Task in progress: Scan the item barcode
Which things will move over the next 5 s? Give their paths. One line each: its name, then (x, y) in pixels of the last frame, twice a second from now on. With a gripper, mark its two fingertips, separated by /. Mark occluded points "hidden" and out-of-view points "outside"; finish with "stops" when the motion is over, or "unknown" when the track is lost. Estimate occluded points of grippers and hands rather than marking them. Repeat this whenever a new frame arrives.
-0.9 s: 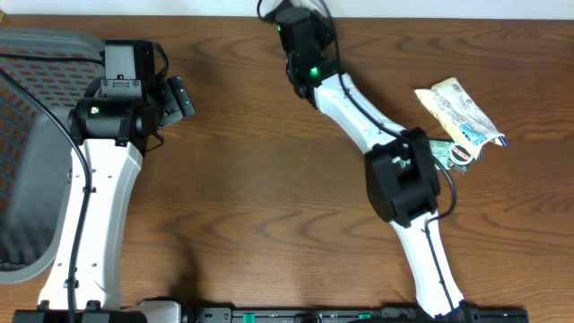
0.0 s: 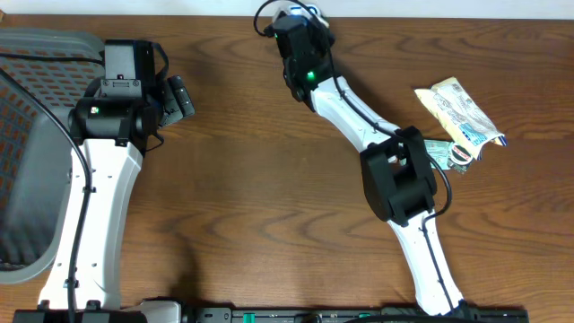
teal and white tissue pack: (300, 14) (311, 12) (381, 95) (389, 125) (396, 147) stops
robot's right gripper: (321, 28)/(321, 28) (331, 25)/(331, 25) (396, 105)/(396, 105) (401, 139)/(406, 140) (402, 133)/(424, 137) (409, 135)/(465, 138) (445, 165)/(511, 162) (423, 132)/(480, 130) (411, 172)/(461, 169) (405, 185)/(453, 182) (405, 185)/(453, 182)

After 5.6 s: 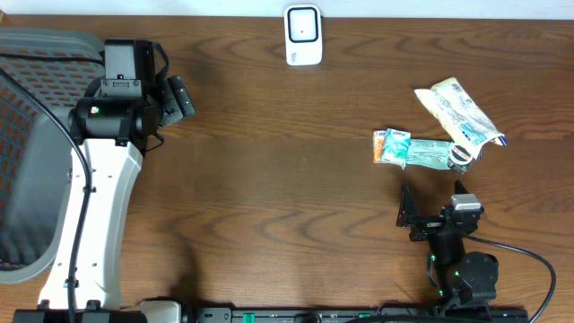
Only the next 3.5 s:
robot's left gripper: (130, 116)/(177, 98) (122, 150)/(174, 131) (117, 177)/(167, 162) (116, 177)/(164, 164) (129, 190)/(177, 181) stops

